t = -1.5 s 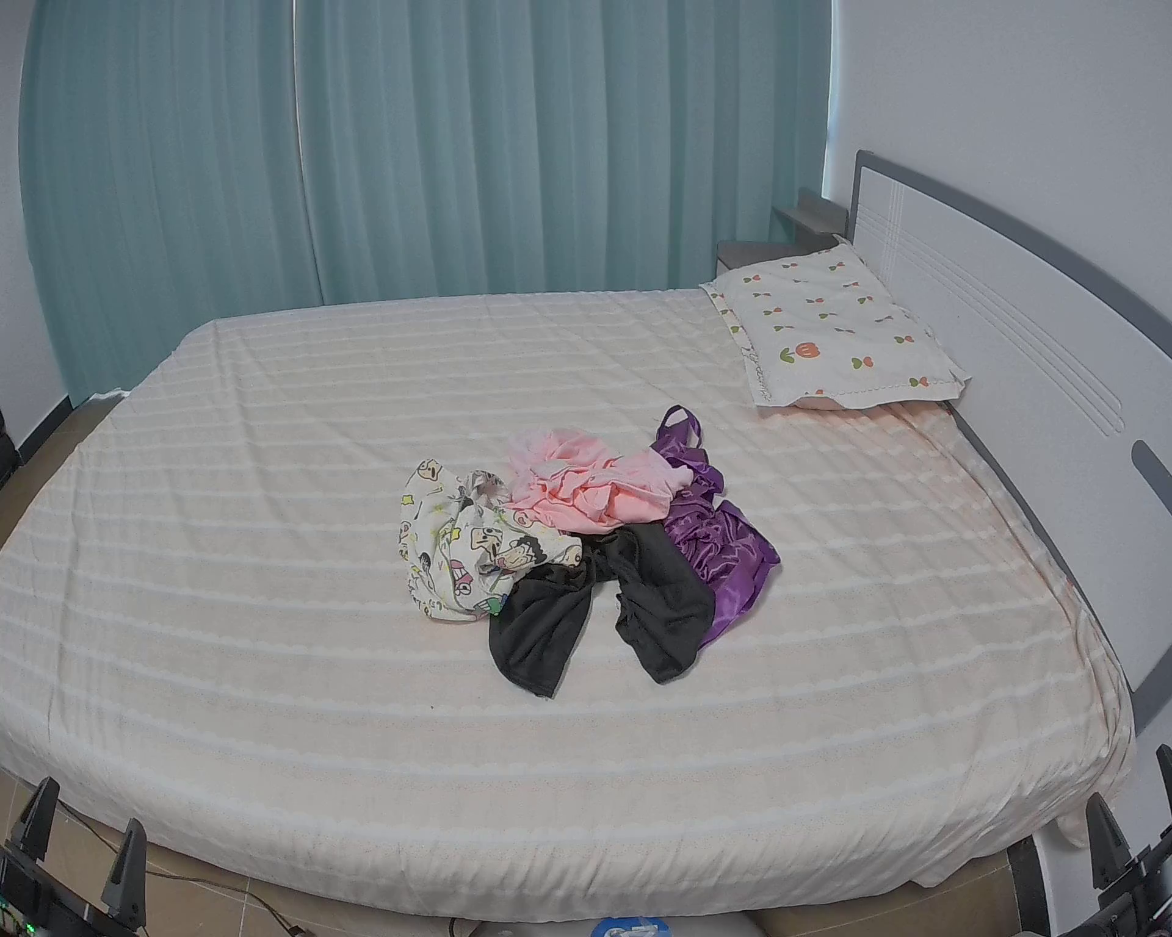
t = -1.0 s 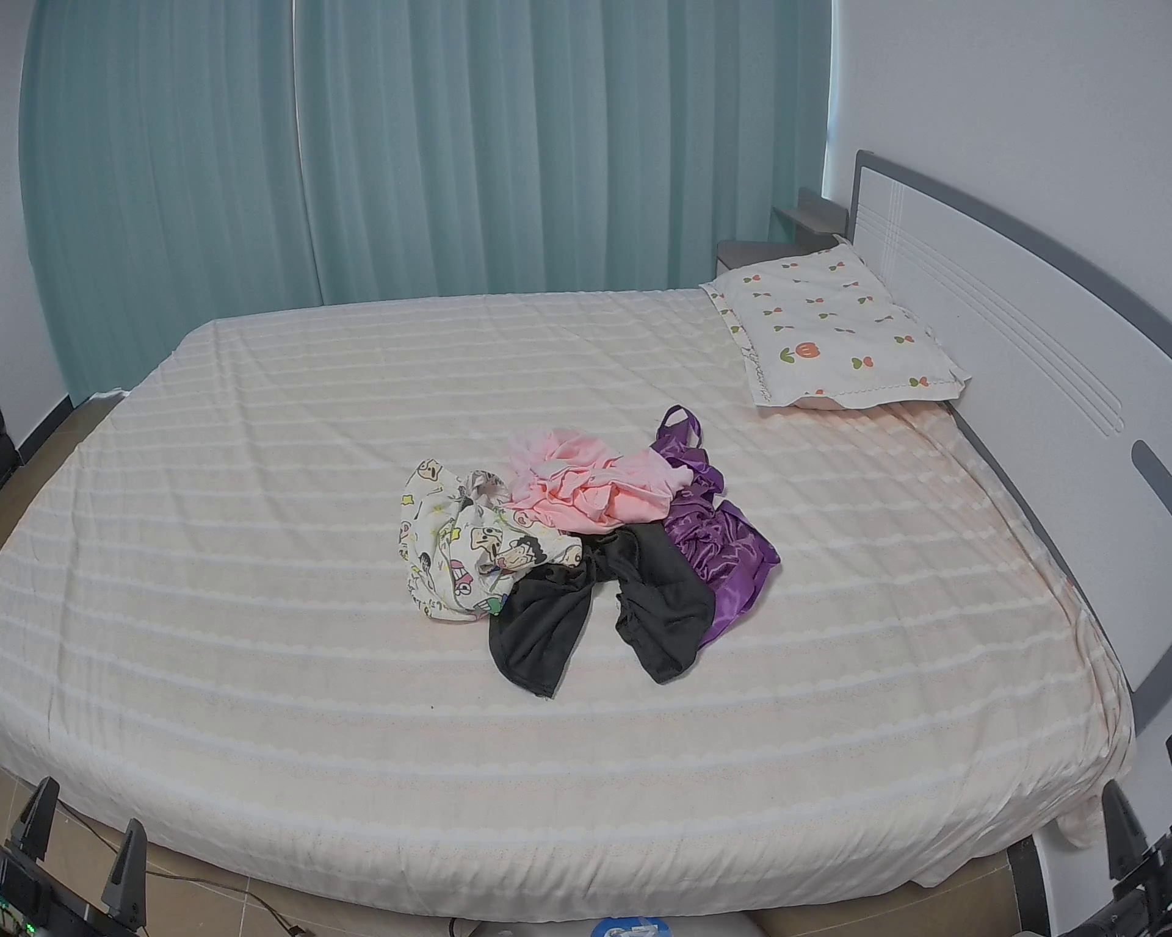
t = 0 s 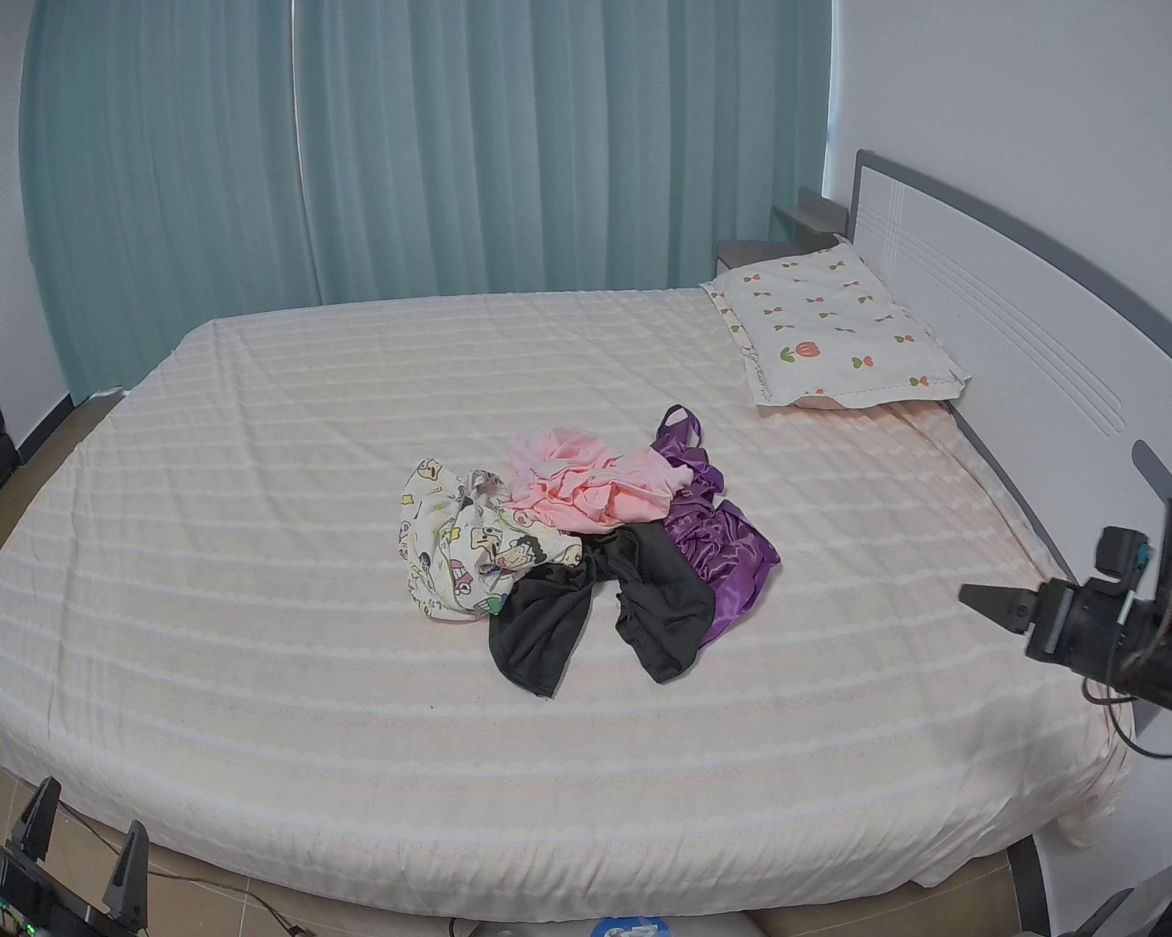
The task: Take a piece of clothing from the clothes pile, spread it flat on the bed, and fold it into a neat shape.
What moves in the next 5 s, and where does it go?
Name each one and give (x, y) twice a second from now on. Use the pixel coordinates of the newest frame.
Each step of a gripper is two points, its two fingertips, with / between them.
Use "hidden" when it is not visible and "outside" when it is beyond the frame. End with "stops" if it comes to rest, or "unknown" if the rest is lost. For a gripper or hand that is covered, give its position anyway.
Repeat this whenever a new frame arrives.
black T-shirt: (604, 600) (604, 600) (604, 600) (604, 600) (604, 600) (608, 604) (619, 612) stops
robot's left gripper: (56, 781)/(138, 824) (57, 781)/(139, 825) (57, 781)/(139, 825) (57, 781)/(139, 825) (56, 781)/(139, 825) (57, 781)/(139, 825) (23, 739)/(96, 785) (118, 690)/(198, 728) (274, 680)/(362, 680) (444, 648)/(528, 621) (498, 675)/(575, 650)
robot's right gripper: (950, 581)/(1012, 603) (784, 577)/(846, 624) (706, 603)/(765, 648) (652, 602)/(714, 645) (657, 619)/(690, 642) (693, 668)/(696, 671) (734, 687)/(737, 690) (743, 677)/(746, 680) stops

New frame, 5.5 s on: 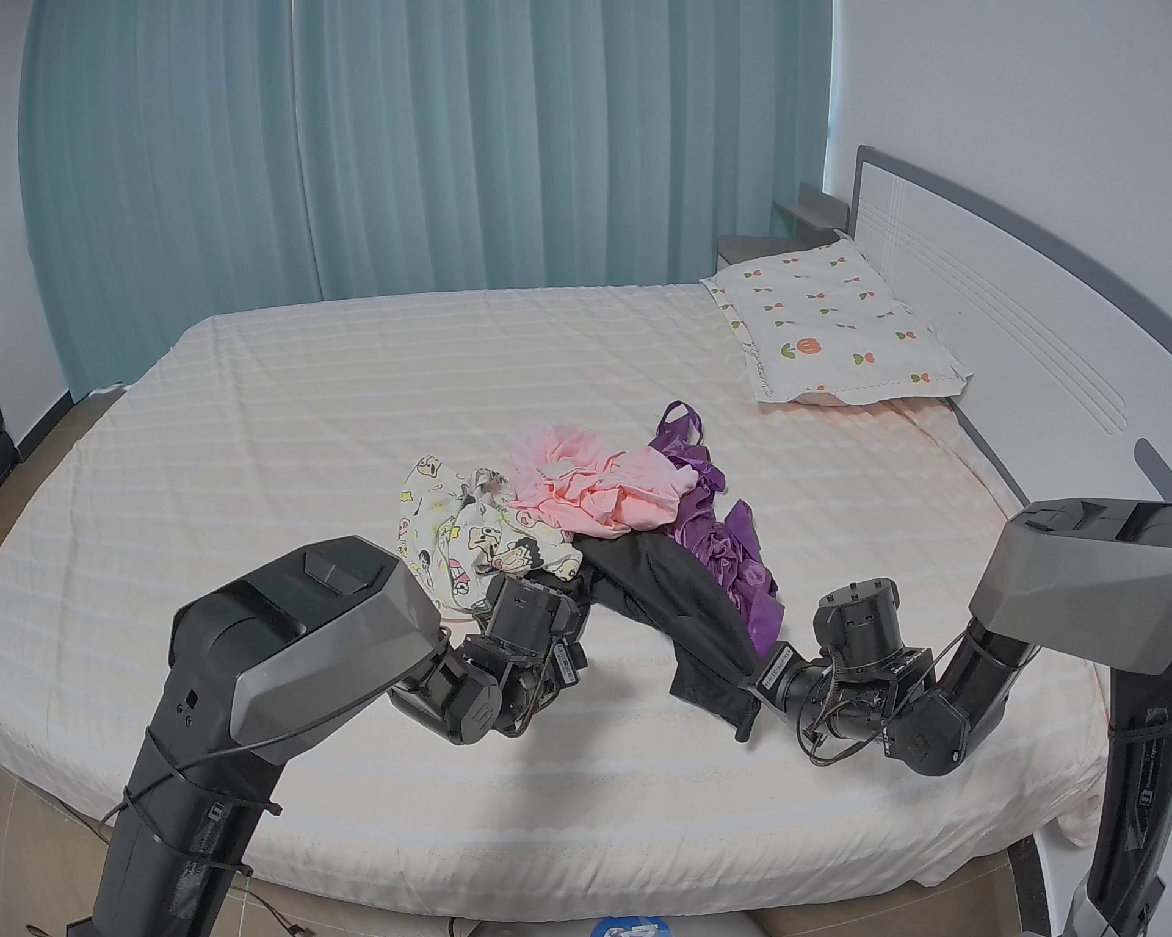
black T-shirt: (626, 615) (628, 611) (648, 595) (619, 641) (613, 659) (608, 657) (613, 657) (643, 653) (675, 658) (681, 665) (684, 669)
purple satin garment: (718, 542) (718, 540) (720, 531) (742, 538) (733, 565) (725, 556) (736, 555) (782, 557) (837, 573) (879, 579) (898, 582)
robot's left gripper: (503, 675)/(573, 652) (523, 680)/(528, 678) (499, 574)/(504, 570) (418, 458)/(423, 453) (426, 548)/(430, 542) (426, 583)/(429, 578) (416, 578)/(420, 573) (403, 564)/(407, 558) (407, 567)/(410, 562) (375, 543)/(377, 537) (362, 539)/(365, 533)
robot's right gripper: (745, 680)/(748, 683) (742, 660)/(744, 663) (755, 584)/(757, 587) (813, 406)/(814, 410) (771, 514)/(772, 517) (774, 541)/(776, 544) (774, 545)/(775, 548) (785, 538)/(787, 542) (800, 524)/(830, 579) (805, 575)/(845, 626) (714, 737)/(778, 754)

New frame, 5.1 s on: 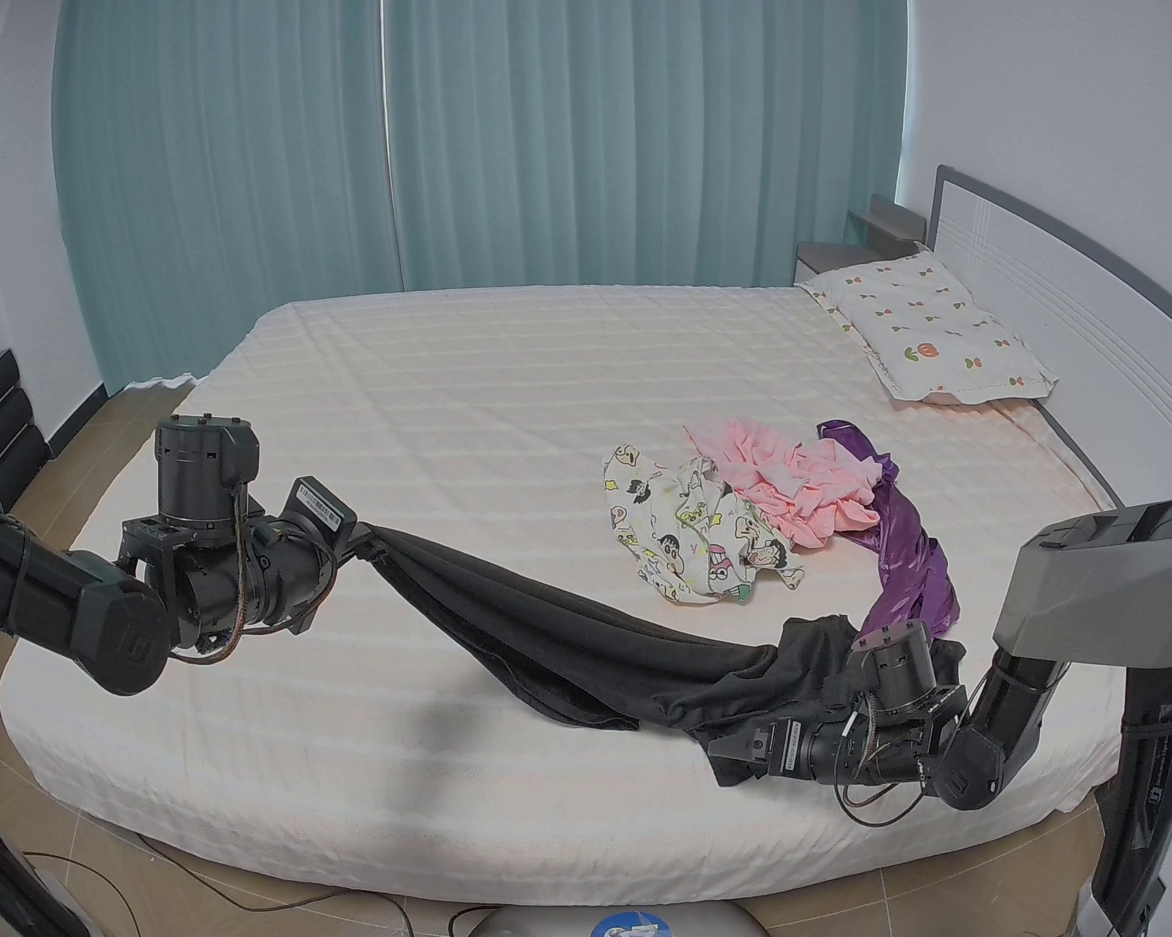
black T-shirt: (685, 670) (685, 670) (678, 668) (652, 656) (635, 644) (622, 622) (611, 623) (599, 623) (594, 622) (596, 628) (599, 631)
purple satin garment: (901, 582) (901, 582) (899, 582) (889, 585) (875, 589) (878, 586) (891, 580) (914, 571) (922, 573) (924, 574) (965, 569)
robot's left gripper: (362, 538)/(364, 532) (364, 539)/(367, 534) (364, 539)/(367, 534) (341, 526)/(344, 520) (310, 502)/(313, 496) (294, 491)/(297, 485) (283, 483)/(285, 477) (271, 471)/(273, 465) (269, 467)/(271, 461) (276, 476)/(278, 470) (272, 477)/(274, 471)
robot's right gripper: (714, 744)/(779, 757) (714, 750)/(784, 756) (748, 742)/(752, 743) (770, 591)/(772, 594) (791, 521)/(793, 524) (769, 448)/(770, 452) (784, 450)/(785, 454) (792, 424)/(793, 428) (793, 427)/(794, 431) (790, 438)/(791, 442) (789, 436)/(790, 440)

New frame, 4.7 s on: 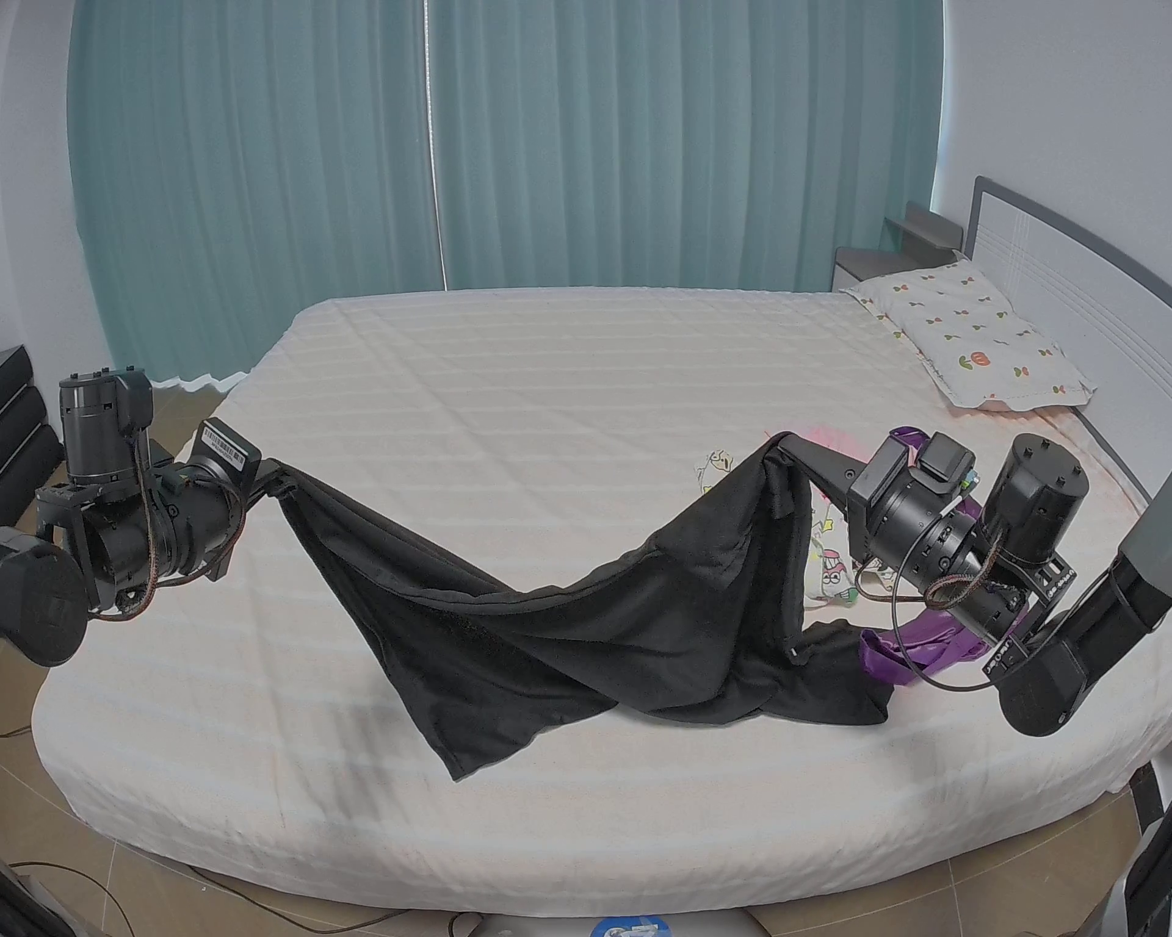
black T-shirt: (599, 630) (599, 631) (608, 650) (607, 617) (605, 584) (614, 572) (639, 593) (660, 625) (665, 704) (665, 727) (665, 728)
purple satin garment: (930, 575) (989, 565) (996, 562) (979, 531) (962, 500) (956, 488) (966, 505) (978, 524) (995, 556) stops
robot's left gripper: (273, 475)/(276, 469) (283, 485)/(286, 479) (320, 520)/(323, 514) (299, 507)/(301, 500) (328, 367)/(331, 357) (385, 347)/(388, 339) (437, 399)/(440, 392) (459, 423)/(462, 417) (465, 489)/(486, 451) (420, 547)/(463, 472) (413, 634)/(458, 554)
robot's right gripper: (789, 438)/(790, 442) (788, 441)/(789, 444) (806, 482)/(808, 485) (881, 454)/(881, 457) (892, 152)/(891, 160) (874, 148)/(875, 153) (830, 238)/(831, 242) (812, 299)/(814, 303) (772, 388)/(788, 416) (774, 483)/(819, 532) (752, 565)/(809, 602)

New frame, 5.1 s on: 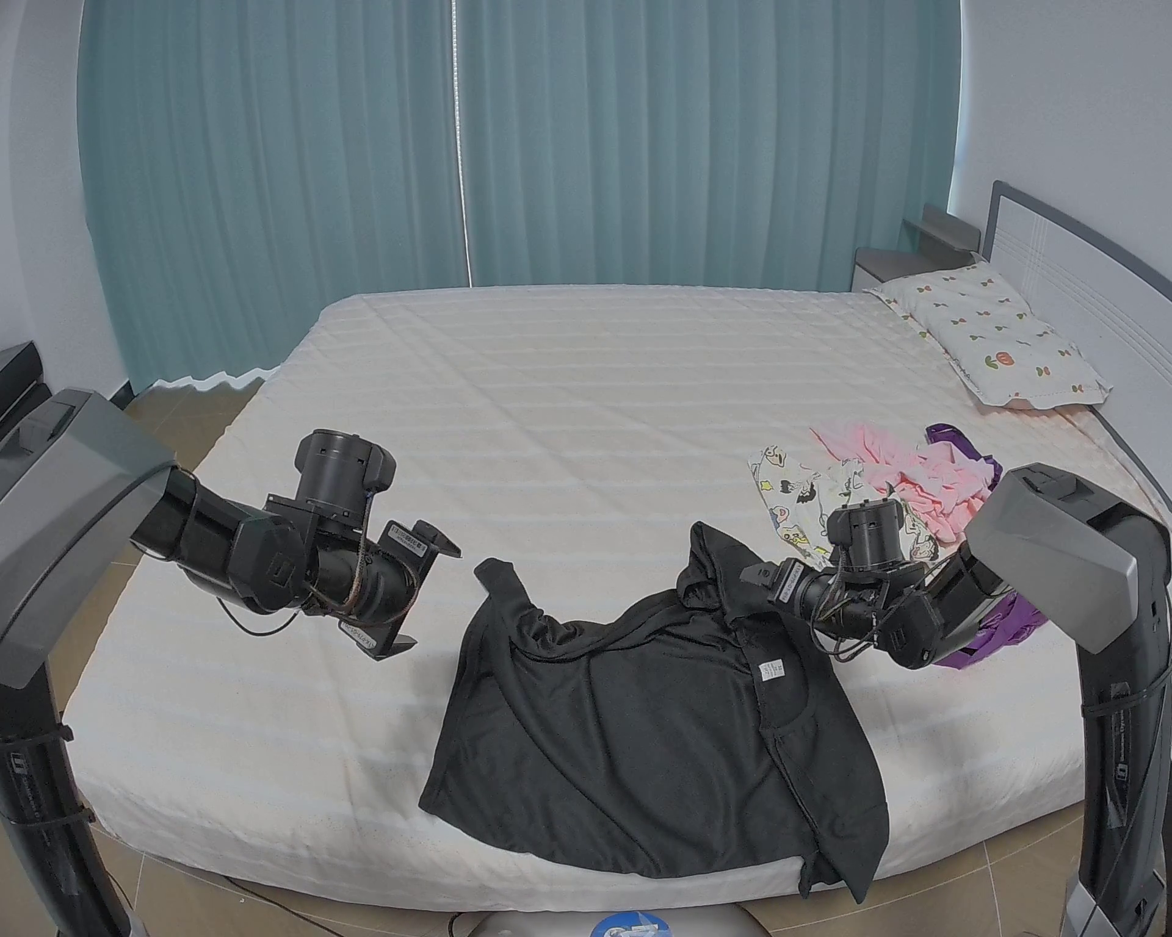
black T-shirt: (665, 728) (665, 728) (666, 727) (672, 719) (672, 719) (672, 719) (672, 719) (678, 719) (687, 718) stops
robot's left gripper: (418, 636)/(460, 553) (419, 638)/(458, 552) (416, 638)/(454, 551) (411, 641)/(449, 556) (411, 645)/(448, 561) (415, 652)/(453, 568) (416, 653)/(454, 569) (419, 660)/(458, 576) (432, 687)/(476, 606) (422, 714)/(474, 641) (418, 730)/(473, 660)
robot's right gripper: (744, 574)/(803, 608) (723, 598)/(784, 615) (811, 562)/(815, 563) (838, 503)/(879, 531) (814, 566)/(868, 602) (786, 670)/(854, 689) (838, 706)/(847, 708) (914, 698)/(918, 699) (940, 663)/(970, 676) (924, 623)/(976, 655) (877, 587)/(926, 638)

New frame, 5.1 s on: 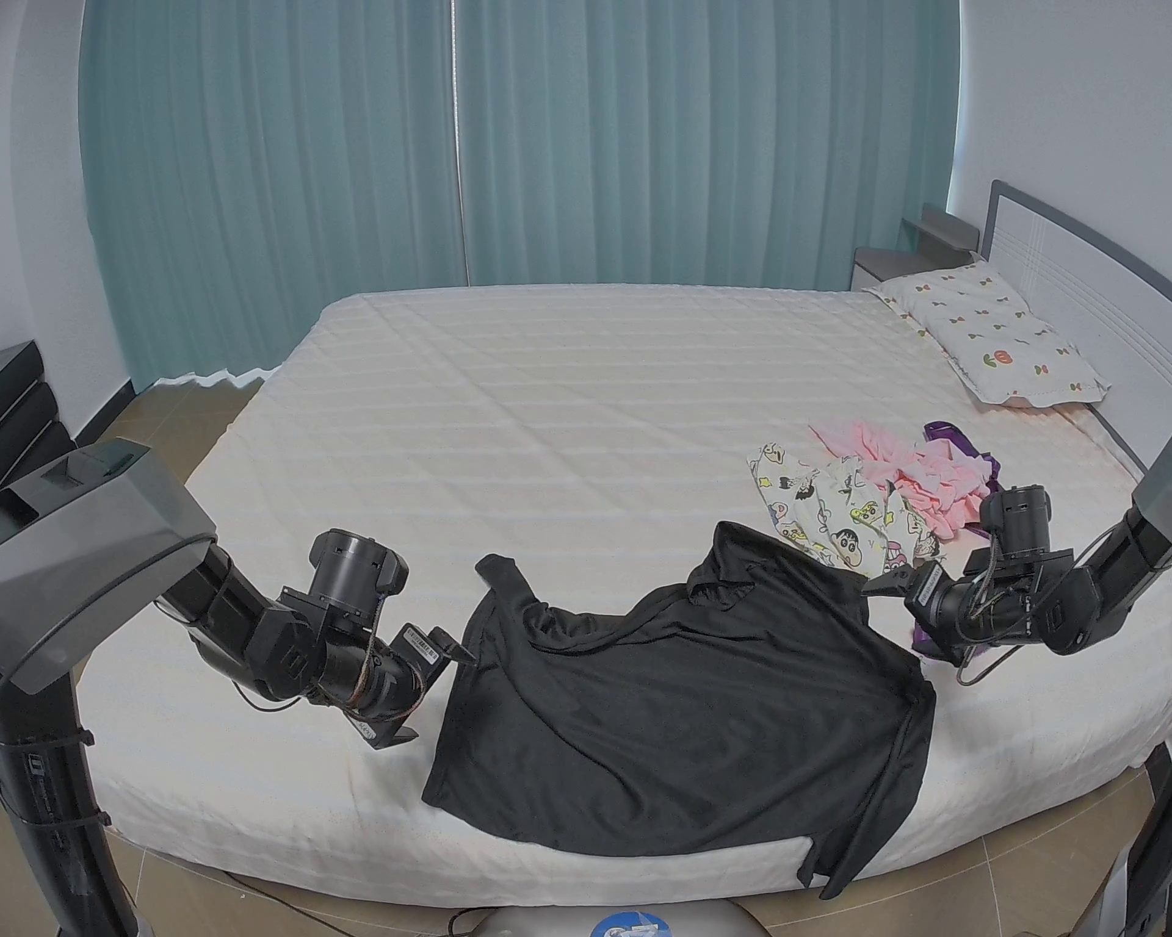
black T-shirt: (689, 712) (682, 666) (681, 653) (674, 655) (655, 660) (648, 664) (645, 670) (648, 718) (651, 752) stops
purple satin garment: (996, 558) (982, 528) (978, 520) (978, 520) (978, 520) (978, 520) (979, 522) (994, 553) (1007, 575) stops
robot's left gripper: (417, 732)/(472, 663) (417, 729)/(483, 673) (426, 719)/(495, 672) (440, 720)/(461, 710) (388, 764)/(393, 762) (367, 755)/(439, 717) (379, 699)/(438, 637) (384, 691)/(439, 625) (394, 677)/(443, 607) (413, 633)/(464, 572) (420, 641)/(474, 586)
robot's right gripper: (862, 588)/(908, 643) (844, 615)/(890, 667) (844, 622)/(890, 673) (842, 623)/(888, 674) (843, 627)/(889, 678) (843, 630)/(889, 681) (841, 633)/(887, 684) (839, 634)/(885, 685) (816, 614)/(860, 666) (809, 627)/(854, 677) (809, 627)/(854, 678)

